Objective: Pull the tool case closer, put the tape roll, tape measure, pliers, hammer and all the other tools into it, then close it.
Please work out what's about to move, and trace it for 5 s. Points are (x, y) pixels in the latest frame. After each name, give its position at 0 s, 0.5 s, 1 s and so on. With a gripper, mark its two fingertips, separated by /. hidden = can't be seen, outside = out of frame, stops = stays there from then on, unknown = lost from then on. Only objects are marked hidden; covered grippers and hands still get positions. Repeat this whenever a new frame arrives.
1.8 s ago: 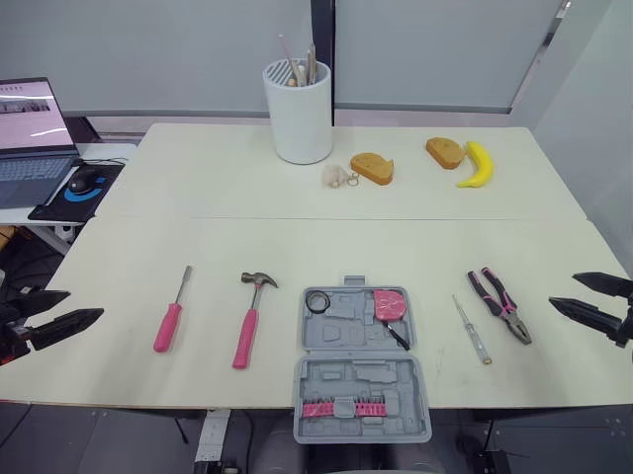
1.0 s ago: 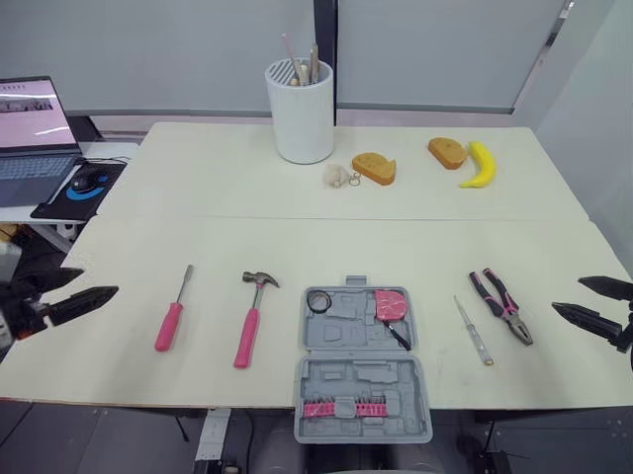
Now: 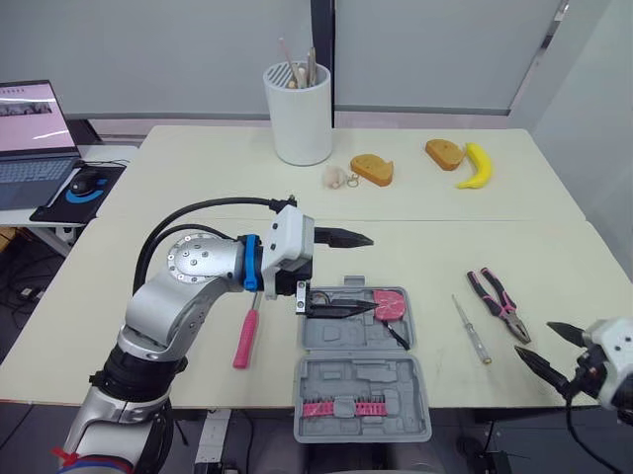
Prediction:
pink and black pliers: (500, 304) (500, 304) (500, 304) (496, 304) (452, 290) (396, 286) (363, 321) (349, 329) (343, 329) stops
left gripper: (374, 243)/(379, 305) (379, 250)/(385, 313) (376, 252)/(381, 315) (375, 253)/(381, 315) (339, 263)/(343, 324) (295, 277)/(296, 337) (274, 299)/(268, 361) (267, 311)/(258, 375) stops
right gripper: (547, 323)/(514, 347) (526, 316)/(496, 334) (517, 315)/(498, 326) (514, 316)/(500, 325) (473, 296)/(466, 309) (421, 283)/(420, 301) (387, 315)/(386, 328) (373, 325)/(371, 334) (365, 323)/(362, 333) (359, 322)/(359, 334) (353, 317)/(357, 333)

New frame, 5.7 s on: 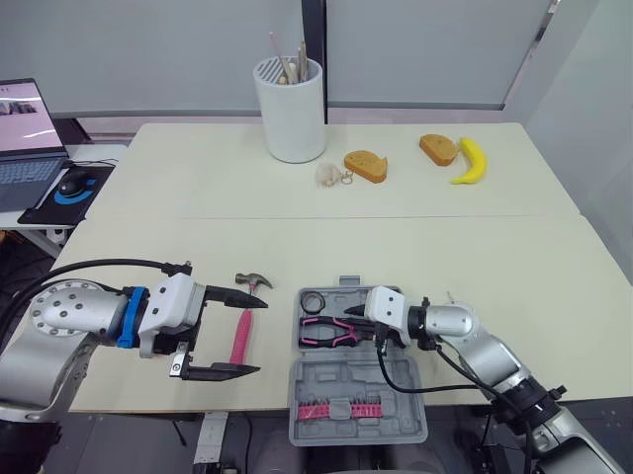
pink and black pliers: (343, 333) (343, 333) (343, 333) (343, 333) (343, 333) (343, 333) (343, 333) (343, 333) (343, 333) (345, 321) (347, 305)
grey tool case: (360, 363) (360, 363) (360, 363) (360, 363) (360, 363) (360, 363) (360, 363) (360, 363) (360, 363) (360, 350) (359, 334)
black tape roll: (316, 302) (316, 302) (316, 302) (316, 302) (316, 302) (316, 302) (316, 302) (316, 302) (316, 302) (318, 291) (320, 278)
pink tape measure: (388, 305) (388, 305) (388, 305) (388, 305) (388, 305) (388, 305) (388, 305) (388, 305) (388, 305) (388, 295) (388, 282)
left gripper: (268, 306)/(260, 368) (271, 305)/(263, 368) (272, 306)/(265, 367) (235, 288)/(237, 341) (95, 276)/(119, 311) (76, 276)/(103, 311) (176, 288)/(189, 320) (260, 346)/(259, 350) (290, 355)/(290, 359) (302, 341)/(301, 345) (309, 322)/(308, 325)
right gripper: (344, 311)/(353, 331) (342, 318)/(352, 331) (343, 319)/(352, 331) (405, 292)/(404, 311) (546, 273)/(532, 310) (549, 275)/(535, 312) (493, 292)/(488, 325) (433, 339)/(432, 343) (419, 349)/(418, 353) (412, 338)/(411, 341) (406, 322)/(405, 325)

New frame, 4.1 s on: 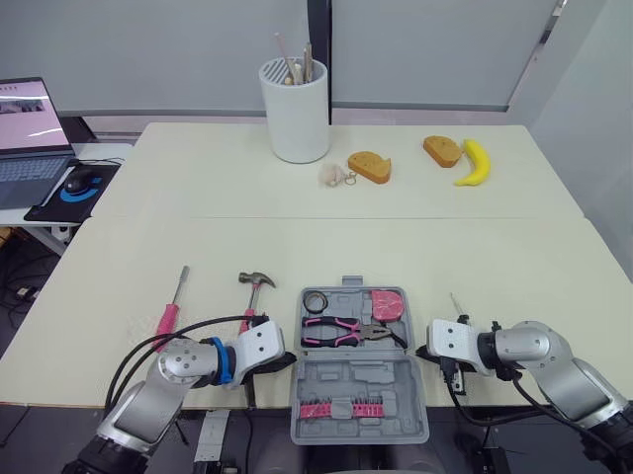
pink and black pliers: (343, 333) (345, 318) (348, 302) (347, 295) (346, 292) stops
grey tool case: (360, 363) (360, 347) (359, 330) (357, 321) (355, 318) (354, 315) stops
black tape roll: (316, 302) (319, 289) (321, 275) (320, 269) (319, 266) (318, 264) stops
pink tape measure: (388, 305) (388, 293) (388, 280) (386, 273) (385, 271) (384, 269) stops
left gripper: (296, 356)/(296, 360) (303, 337)/(302, 341) (311, 318)/(309, 321) (311, 309)/(309, 313) (310, 306)/(308, 309) (310, 303)/(308, 306) (308, 303)/(306, 306) (288, 289)/(288, 293) (171, 266)/(189, 283) (90, 260)/(120, 284) (73, 266)/(106, 287)
right gripper: (416, 351)/(415, 355) (411, 334)/(410, 338) (405, 318)/(404, 321) (401, 310)/(400, 314) (400, 308)/(399, 311) (399, 305)/(398, 308) (398, 305)/(397, 308) (421, 296)/(419, 300) (493, 270)/(482, 289) (536, 257)/(517, 285) (544, 259)/(522, 285)

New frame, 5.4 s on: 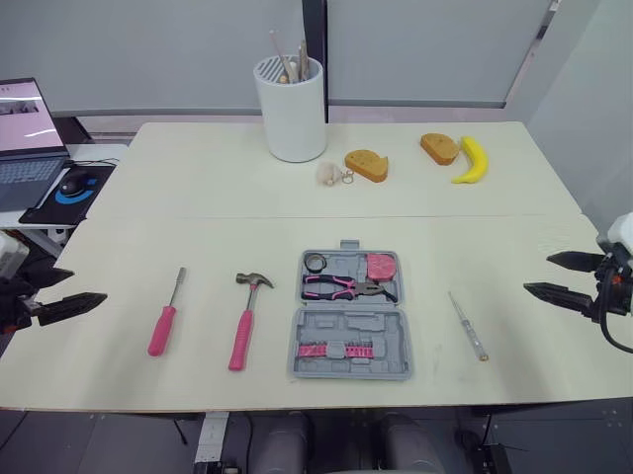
clear tester screwdriver: (471, 331) (471, 331) (471, 331) (470, 330) (465, 328) (460, 326) (454, 325) (443, 324) (435, 325) stops
left gripper: (74, 274)/(108, 295) (140, 264)/(166, 296) (317, 267)/(321, 322) (356, 296)/(356, 358) (356, 296)/(356, 358) (355, 296)/(356, 357) (355, 296)/(356, 356) (354, 296)/(356, 356) (353, 297)/(355, 357) (350, 298)/(353, 357) (345, 298)/(351, 357)
right gripper: (546, 259)/(523, 285) (548, 263)/(527, 294) (535, 276)/(521, 316) (496, 292)/(476, 321) (483, 302)/(467, 322) (470, 313)/(457, 322) (457, 323)/(448, 324) (448, 323)/(438, 326) (455, 312)/(432, 317) (453, 311)/(427, 314) (444, 317)/(421, 315)

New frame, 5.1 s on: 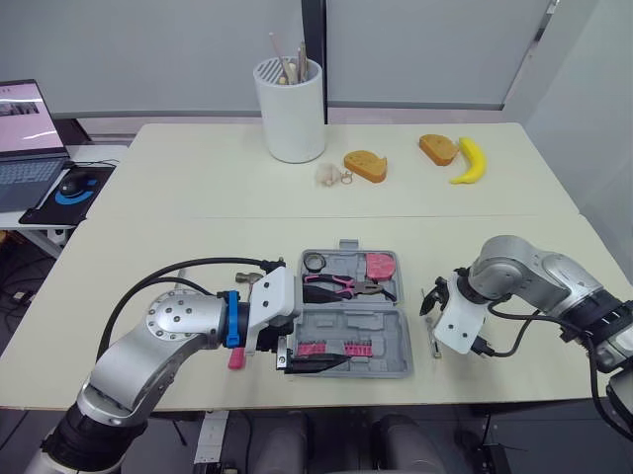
clear tester screwdriver: (430, 325) (428, 325) (430, 323) (434, 325) (442, 333) (448, 332) (450, 322) (445, 321) (440, 321) (438, 318) (437, 313)
left gripper: (344, 298)/(350, 357) (341, 299)/(349, 357) (341, 299)/(349, 357) (344, 297)/(352, 356) (352, 295)/(358, 354) (356, 295)/(362, 354) (354, 296)/(361, 355) (354, 288)/(360, 347) (353, 280)/(359, 340) (349, 277)/(355, 336) (343, 278)/(348, 335)
right gripper: (442, 318)/(420, 315) (433, 318)/(420, 317) (434, 320)/(423, 321) (437, 324)/(429, 326) (444, 330)/(437, 333) (449, 328)/(442, 332) (452, 318)/(440, 324) (455, 315)/(434, 327) (457, 311)/(429, 329) (454, 309)/(427, 326) (447, 307)/(429, 319)

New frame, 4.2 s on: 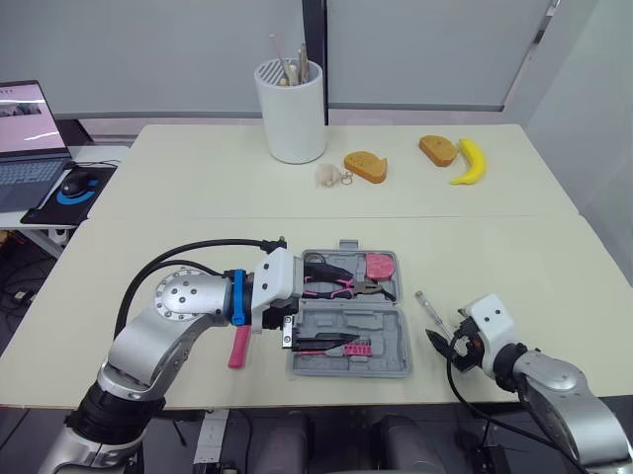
clear tester screwdriver: (438, 321) (437, 316) (436, 310) (435, 305) (369, 311) (341, 319) stops
left gripper: (353, 276)/(359, 337) (347, 277)/(352, 336) (341, 278)/(345, 335) (334, 279)/(338, 334) (286, 285)/(291, 341) (269, 285)/(272, 340) (262, 295)/(263, 352) (261, 295)/(263, 352) (260, 295)/(262, 351) (263, 297)/(265, 352) (259, 290)/(261, 344)
right gripper: (458, 310)/(426, 330) (451, 308)/(428, 323) (444, 306)/(430, 317) (437, 304)/(431, 310) (369, 309)/(367, 317) (344, 315)/(343, 322) (339, 312)/(338, 320) (336, 313)/(335, 321) (338, 311)/(337, 322) (340, 311)/(339, 323) (347, 289)/(343, 301)

